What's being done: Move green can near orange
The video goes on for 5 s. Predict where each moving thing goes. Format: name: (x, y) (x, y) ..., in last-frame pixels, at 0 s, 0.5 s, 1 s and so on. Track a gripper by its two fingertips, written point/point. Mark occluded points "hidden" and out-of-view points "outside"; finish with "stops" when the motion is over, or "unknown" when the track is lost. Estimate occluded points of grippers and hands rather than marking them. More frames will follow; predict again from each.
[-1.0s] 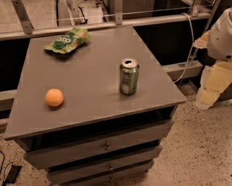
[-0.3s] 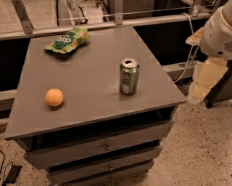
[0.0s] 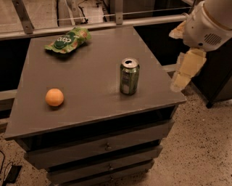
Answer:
green soda can: (129, 76) (129, 76) (128, 76) (127, 75) (127, 73) (110, 60) (87, 60) (63, 67) (55, 72) (57, 73) (54, 75)
orange fruit: (54, 97) (54, 97) (54, 97) (54, 97) (54, 97) (54, 97) (54, 97) (54, 97) (51, 99) (50, 101) (50, 101)
robot gripper: (175, 89)/(170, 35) (150, 80)/(145, 32) (134, 80)/(130, 48) (127, 81)/(124, 63) (127, 78)/(125, 64) (111, 66)/(107, 49) (91, 67)/(84, 49) (68, 73)/(58, 57) (60, 77)/(50, 61) (61, 79)/(51, 62) (66, 84)/(44, 53)

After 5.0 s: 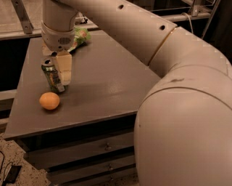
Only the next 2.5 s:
robot gripper: (66, 84)/(44, 53) (69, 86)/(44, 48) (63, 97)/(30, 45) (56, 106)/(16, 43) (67, 110)/(36, 50) (79, 114)/(56, 58)

